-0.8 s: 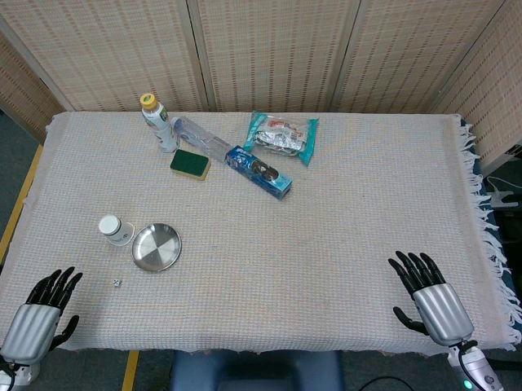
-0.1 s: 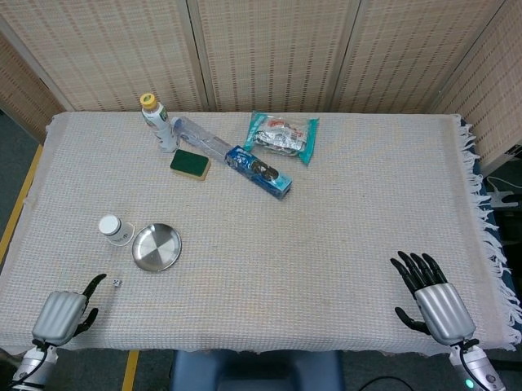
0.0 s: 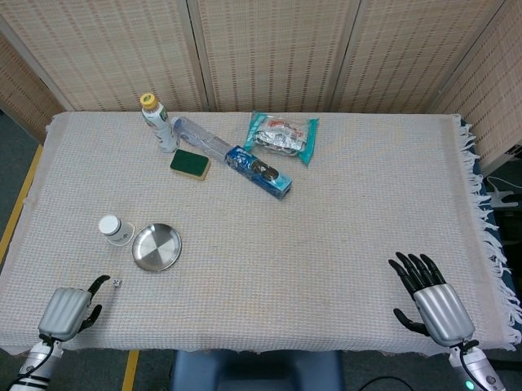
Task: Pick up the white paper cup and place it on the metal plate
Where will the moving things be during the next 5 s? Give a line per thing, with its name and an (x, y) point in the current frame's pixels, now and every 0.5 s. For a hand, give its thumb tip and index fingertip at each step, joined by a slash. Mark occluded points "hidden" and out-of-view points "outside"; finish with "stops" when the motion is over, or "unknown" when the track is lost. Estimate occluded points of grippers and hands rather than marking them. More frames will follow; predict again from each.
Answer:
small white die: (117, 283) (117, 283) (117, 283) (117, 283) (117, 283) (130, 262) (153, 246) stops
left robot hand: (99, 305)/(109, 277) (107, 298)/(115, 275) (113, 290)/(118, 274) (114, 289)/(118, 276) (115, 287)/(118, 276) (127, 266)/(130, 257) (150, 250)/(153, 239) (129, 252)/(132, 221) (117, 248)/(120, 209) (114, 239)/(118, 208) (112, 237)/(116, 214)

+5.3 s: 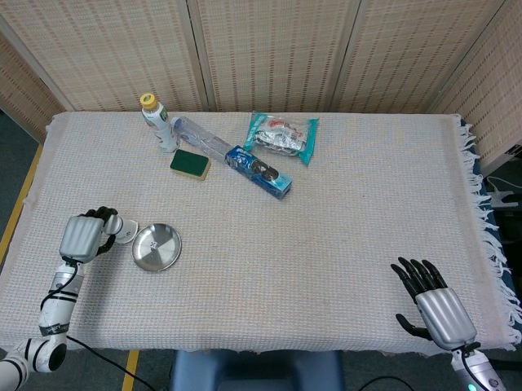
white paper cup: (120, 229) (148, 243) (152, 245) (145, 240) (147, 242) (151, 245) (145, 242) (144, 247) (103, 254) (95, 257) (95, 257)
left robot hand: (113, 236)/(117, 213) (139, 252)/(145, 228) (144, 253)/(151, 230) (138, 249)/(145, 225) (139, 249)/(146, 226) (144, 252)/(150, 229) (137, 249)/(144, 226) (139, 256)/(146, 233) (96, 263)/(99, 238) (89, 268)/(93, 232) (81, 289)/(81, 246)

